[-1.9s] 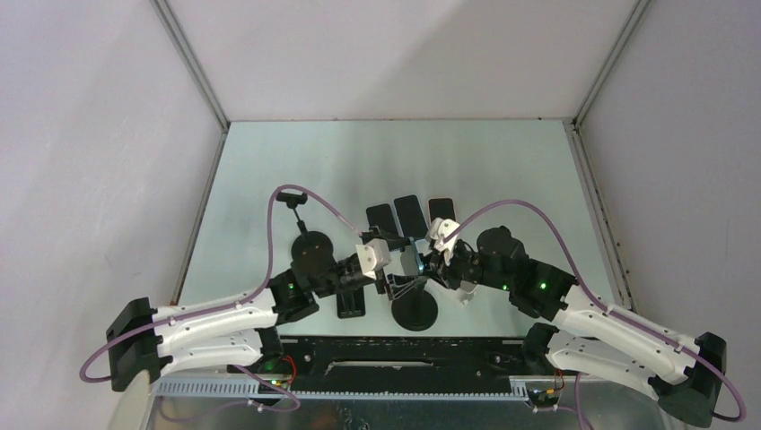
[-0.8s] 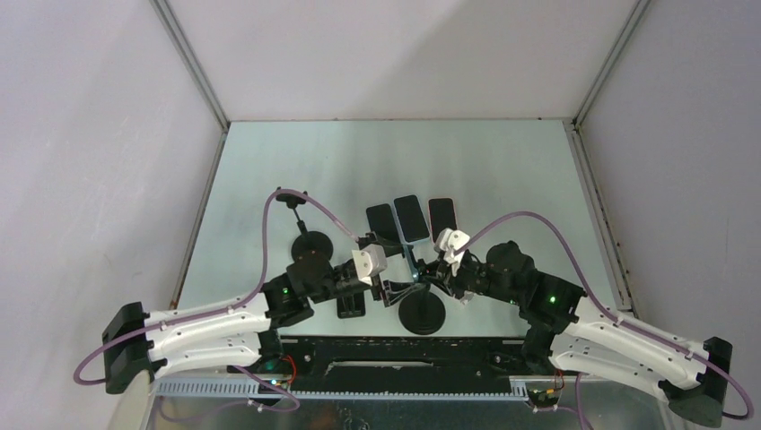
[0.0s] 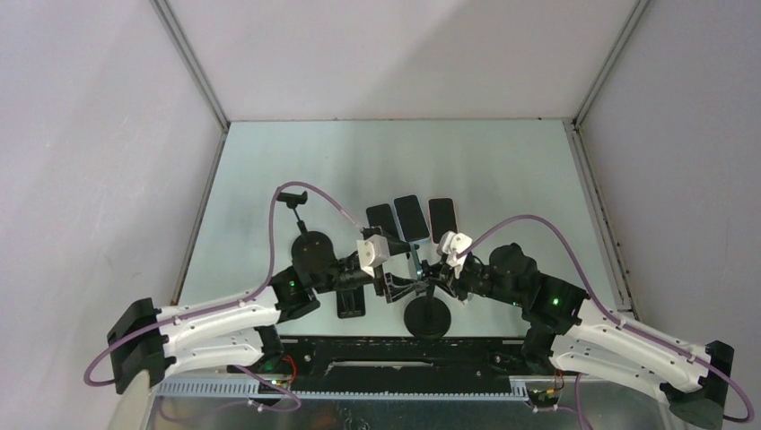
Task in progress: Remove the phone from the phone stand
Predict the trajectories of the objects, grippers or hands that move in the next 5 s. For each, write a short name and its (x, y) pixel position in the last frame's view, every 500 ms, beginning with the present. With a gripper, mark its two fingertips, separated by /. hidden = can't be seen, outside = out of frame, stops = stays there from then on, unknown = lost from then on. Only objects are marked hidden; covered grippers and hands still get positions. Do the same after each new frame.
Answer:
teal phone: (415, 263) (413, 248) (414, 241) (418, 235) (421, 235) (418, 265) (405, 300) stops
black round-base phone stand: (427, 299) (425, 288) (427, 277) (431, 271) (432, 266) (446, 245) (452, 246) stops
robot's left gripper: (422, 254)/(429, 283) (420, 241)/(431, 268) (417, 230)/(431, 255) (428, 227)/(444, 251) (422, 228)/(442, 250) (438, 290)/(438, 290) (414, 275)/(414, 275) (406, 269)/(410, 273) (387, 249)/(410, 271) (379, 246)/(404, 269) (374, 247)/(399, 270)
robot's right gripper: (424, 274)/(426, 269) (421, 256)/(424, 251) (422, 241)/(425, 237) (432, 236)/(436, 232) (437, 232)/(442, 229) (455, 207)/(455, 207) (453, 207)/(453, 207) (464, 205)/(465, 205) (462, 223)/(482, 213) (452, 237)/(465, 228) (450, 226)/(463, 217)

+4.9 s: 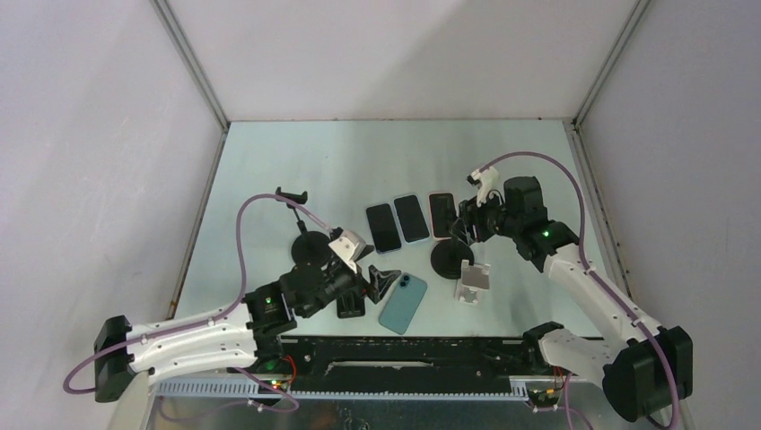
black round-base phone stand: (453, 246) (445, 239) (480, 205) (520, 206) stops
robot's left gripper: (374, 247)/(399, 269) (369, 247)/(395, 269) (352, 240)/(383, 256) (348, 238)/(380, 251) (350, 238)/(383, 251) (363, 233)/(397, 247) (381, 252)/(414, 267) (401, 293)/(428, 315) (394, 296)/(422, 316) (392, 291)/(420, 309) (396, 292)/(422, 309)
robot's right gripper: (450, 228)/(463, 219) (449, 221)/(450, 220) (492, 182)/(495, 181) (531, 186)/(536, 186) (527, 185)/(554, 191) (533, 187)/(560, 197) (532, 204)/(558, 216) (528, 214)/(554, 225) (522, 218)/(548, 228) (519, 219)/(544, 228) (516, 219)/(540, 228)

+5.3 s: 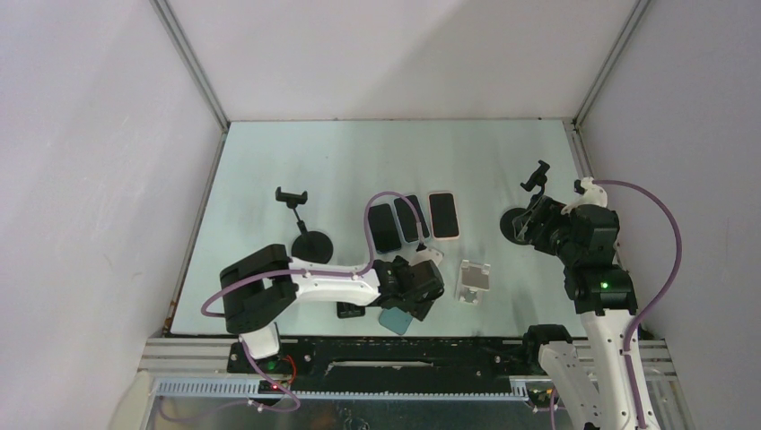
teal phone: (403, 304) (403, 304) (403, 299) (405, 271) (408, 235) (419, 217) (425, 214) (428, 215) (430, 216) (432, 212) (455, 186)
robot's left gripper: (397, 292)/(422, 308) (400, 293)/(420, 306) (397, 292)/(418, 304) (399, 263)/(421, 272) (402, 223)/(420, 231) (415, 200)/(429, 210) (421, 198)/(432, 211) (428, 200)/(437, 212) (428, 201)/(437, 213) (408, 192)/(427, 206) (365, 217)/(393, 224)
robot's right gripper: (516, 219)/(540, 228) (514, 220)/(539, 228) (515, 218)/(539, 225) (501, 221)/(523, 222) (468, 226)/(477, 216) (435, 248)/(433, 225) (429, 237)/(423, 217) (427, 234)/(418, 215) (425, 230)/(416, 215) (424, 222)/(422, 211) (443, 190)/(465, 192)

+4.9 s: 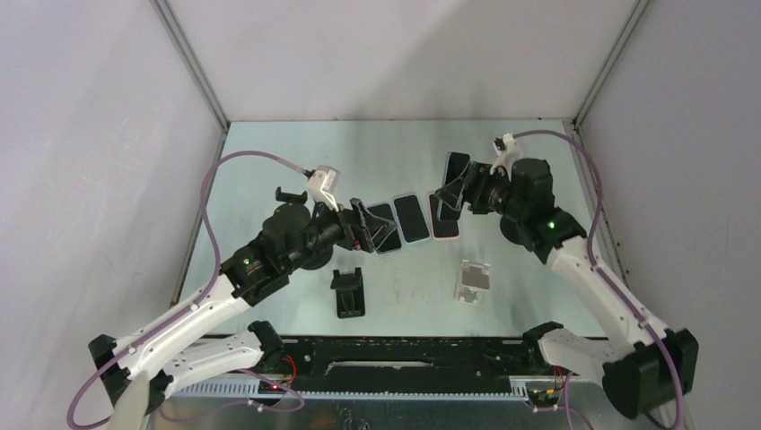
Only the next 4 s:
teal phone: (453, 185) (473, 195) (478, 200) (476, 203) (475, 207) stops
robot's left gripper: (367, 215)/(394, 222) (357, 221)/(386, 227) (351, 225)/(380, 230) (349, 226)/(378, 230) (337, 226)/(370, 228) (337, 220)/(373, 219) (339, 212)/(374, 213) (328, 217)/(364, 221) (258, 222)/(299, 219)
robot's right gripper: (438, 192)/(458, 193) (465, 202)/(490, 202) (468, 210)/(493, 208) (464, 213)/(488, 211) (466, 214)/(494, 212) (453, 182)/(486, 182) (457, 170)/(494, 167) (481, 188)/(519, 186) (532, 234)/(571, 233)

